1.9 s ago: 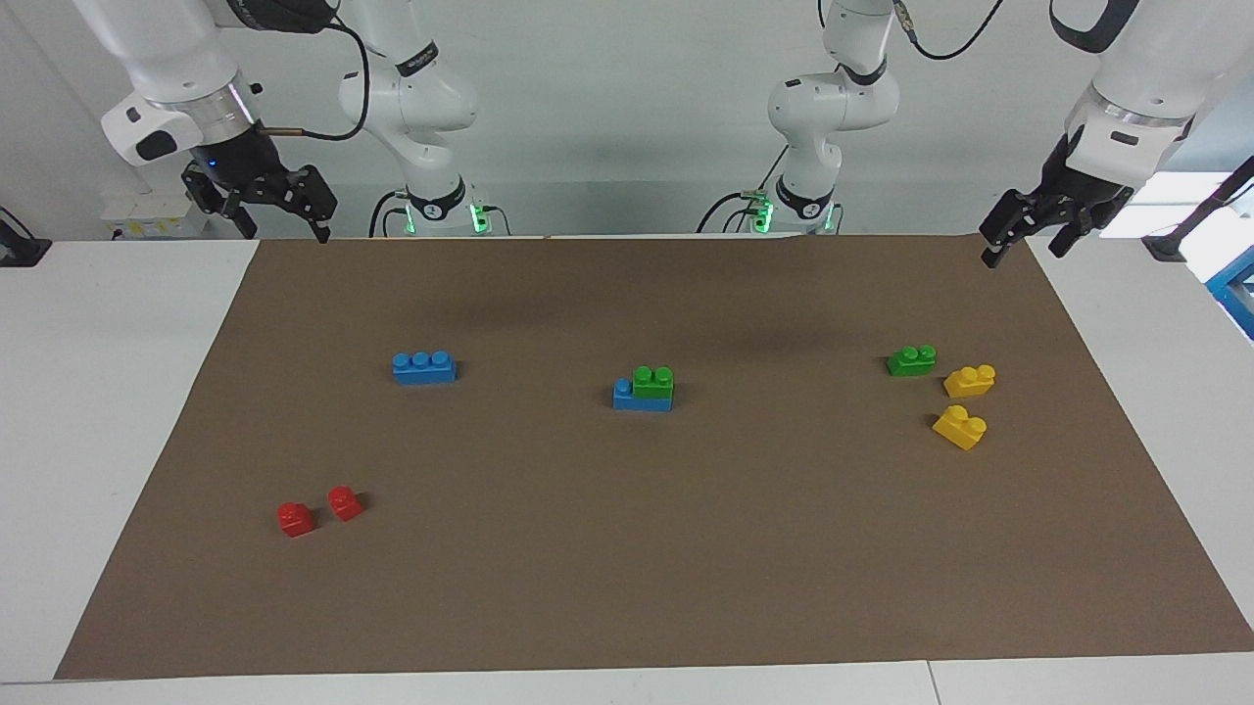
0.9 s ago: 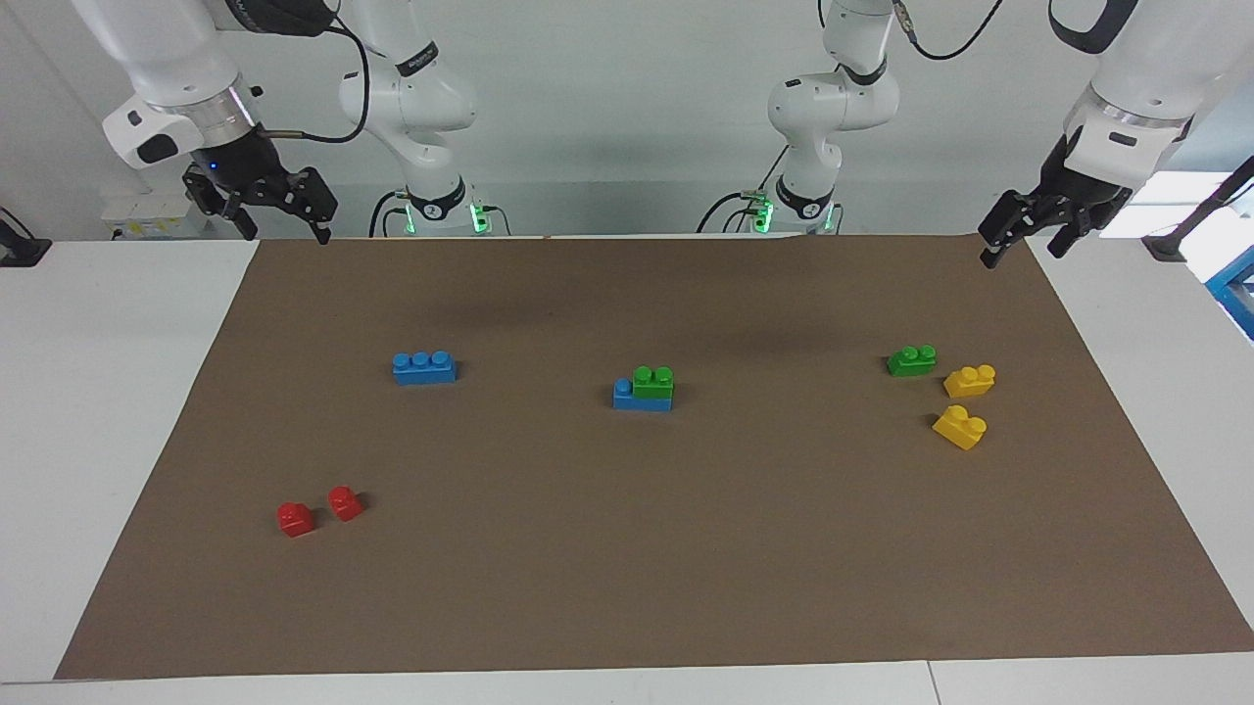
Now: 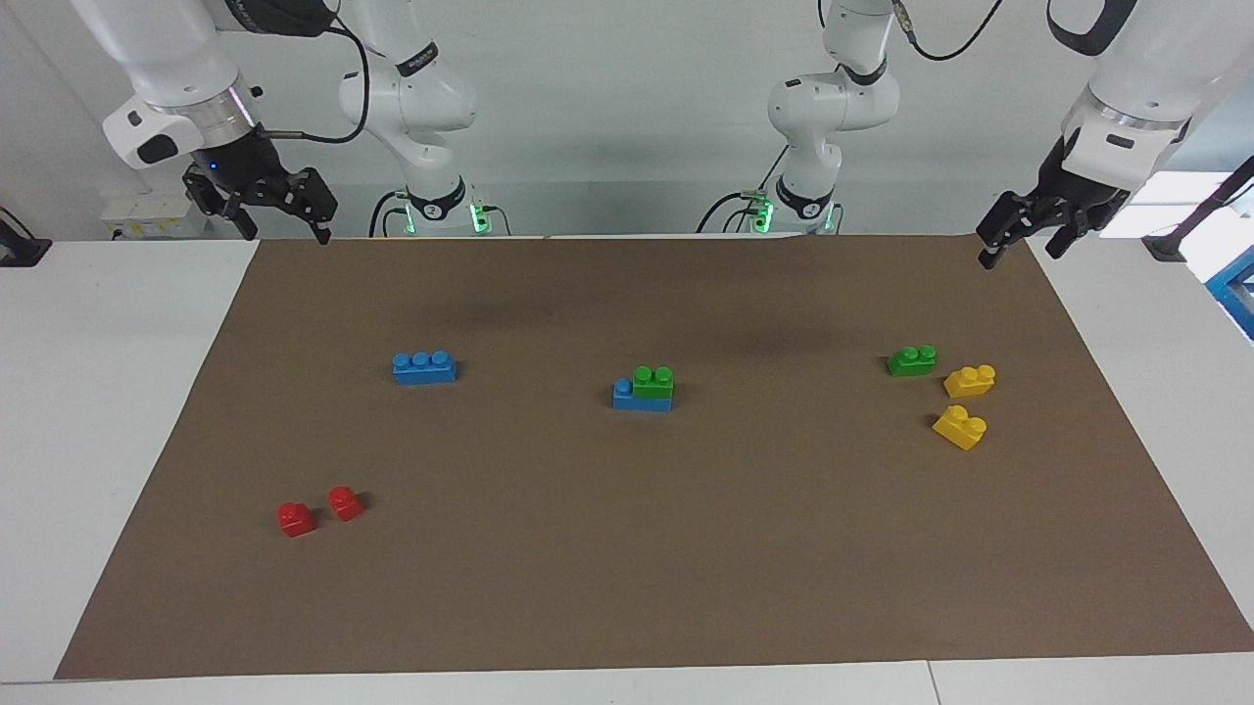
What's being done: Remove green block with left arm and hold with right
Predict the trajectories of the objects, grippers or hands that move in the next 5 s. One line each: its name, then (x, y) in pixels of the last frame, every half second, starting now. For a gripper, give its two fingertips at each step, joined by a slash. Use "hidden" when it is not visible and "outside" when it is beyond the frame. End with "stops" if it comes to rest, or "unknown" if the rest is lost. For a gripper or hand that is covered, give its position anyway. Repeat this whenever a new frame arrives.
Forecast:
robot's left gripper: (989, 263)/(1051, 253) (971, 266)/(1032, 255) (906, 273)/(956, 249) (848, 268)/(889, 237) (812, 284)/(829, 244) (778, 288)/(776, 247) (736, 296)/(726, 256) (697, 328)/(689, 287) (682, 356)/(671, 314) (675, 371)/(664, 328) (673, 381)/(664, 337)
robot's right gripper: (255, 236)/(323, 239) (257, 240)/(325, 243) (258, 240)/(326, 244) (269, 249)/(333, 257) (369, 262)/(418, 284) (425, 274)/(465, 300) (503, 283)/(526, 320) (529, 293)/(550, 331) (554, 303)/(573, 340) (578, 312)/(595, 351) (592, 318)/(604, 358)

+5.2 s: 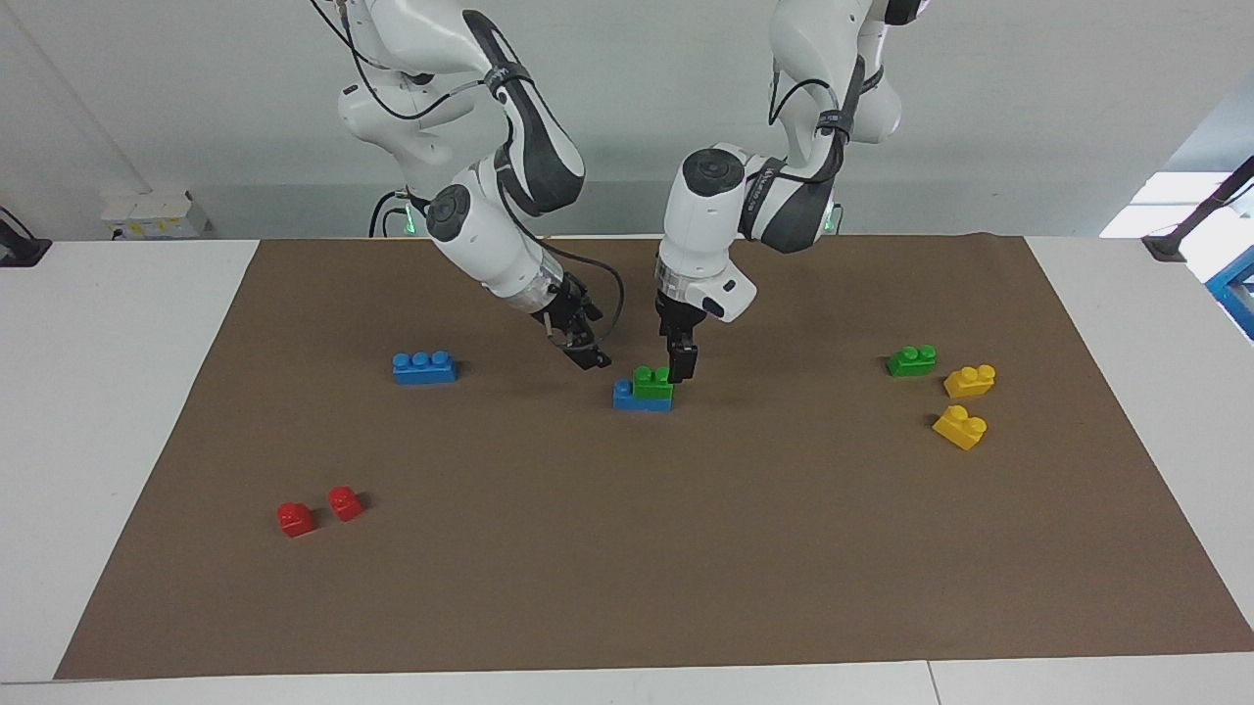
robot's right gripper: (602, 325)/(606, 368) (602, 343)/(600, 388) (608, 353)/(608, 396) (611, 362)/(611, 404) (622, 363)/(623, 404) (624, 368)/(624, 405) (628, 381)/(628, 396) stops

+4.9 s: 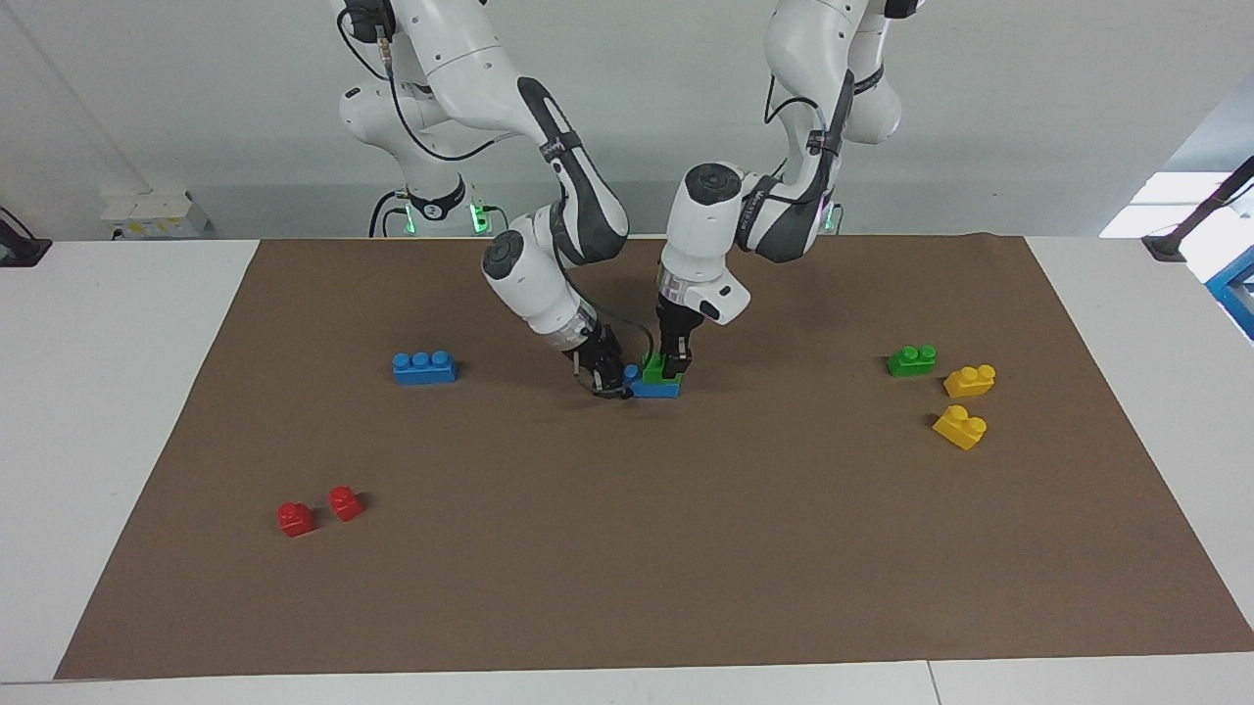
green block: (662, 368) (663, 368) (682, 353) (734, 332) (827, 347) (882, 357) (887, 379) (879, 406) stops
long blue block: (651, 382) (651, 384) (652, 384) (631, 385) (494, 398) (421, 407) (414, 413) (415, 420) (414, 429) (422, 431) (425, 431)
robot's left gripper: (670, 378)/(667, 363) (671, 379)/(669, 364) (694, 363)/(691, 347) (745, 343)/(743, 326) (843, 363)/(844, 347) (899, 376)/(903, 361) (897, 407)/(901, 393) (889, 422)/(894, 408) (887, 423)/(895, 407) (906, 430)/(921, 394) (948, 411)/(962, 373)
robot's right gripper: (629, 380)/(629, 395) (630, 381)/(630, 396) (631, 381)/(632, 396) (611, 383)/(612, 399) (456, 403)/(457, 421) (396, 414)/(397, 431) (395, 421)/(397, 438) (397, 422)/(398, 439) (395, 430)/(394, 447) (403, 429)/(402, 447) (404, 415)/(401, 453)

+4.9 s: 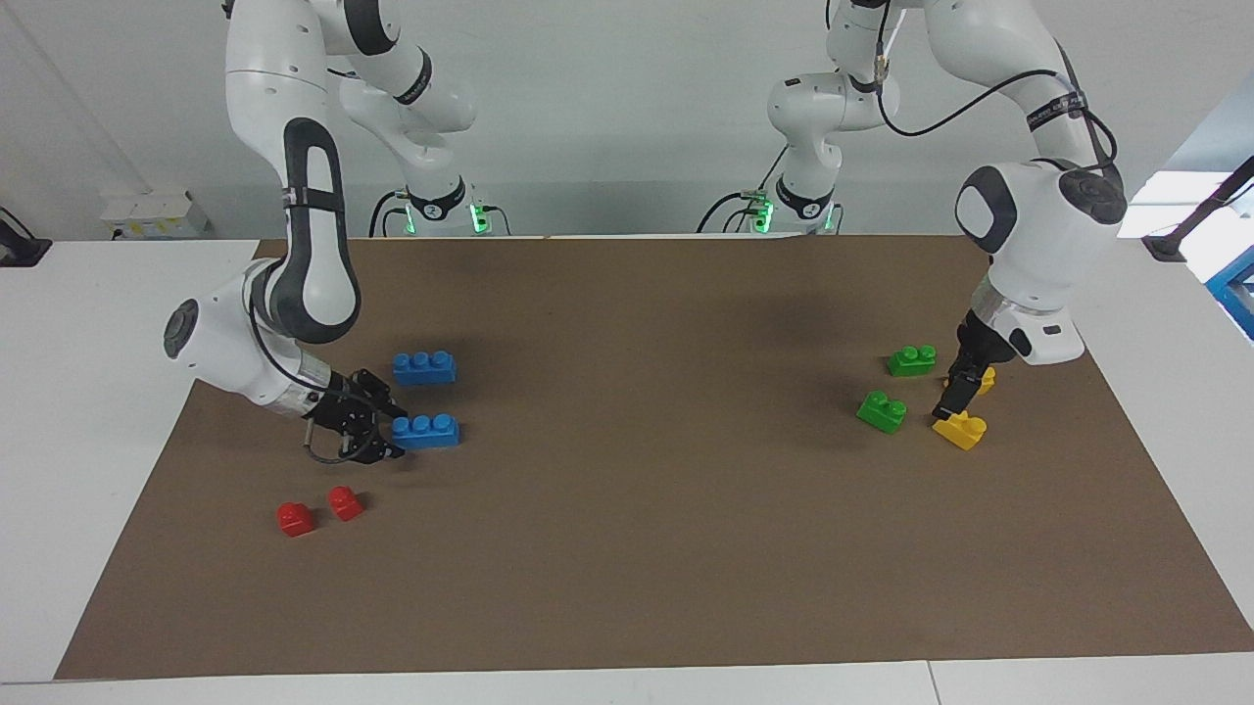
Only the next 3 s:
robot's left gripper: (944, 415)/(957, 376) (981, 374)/(1006, 340) (995, 308)/(1045, 289) (993, 263)/(1056, 256) stops
robot's right gripper: (404, 419)/(402, 453) (386, 387)/(386, 433) (298, 337)/(339, 360) (257, 291)/(321, 297) (251, 279)/(316, 284) stops

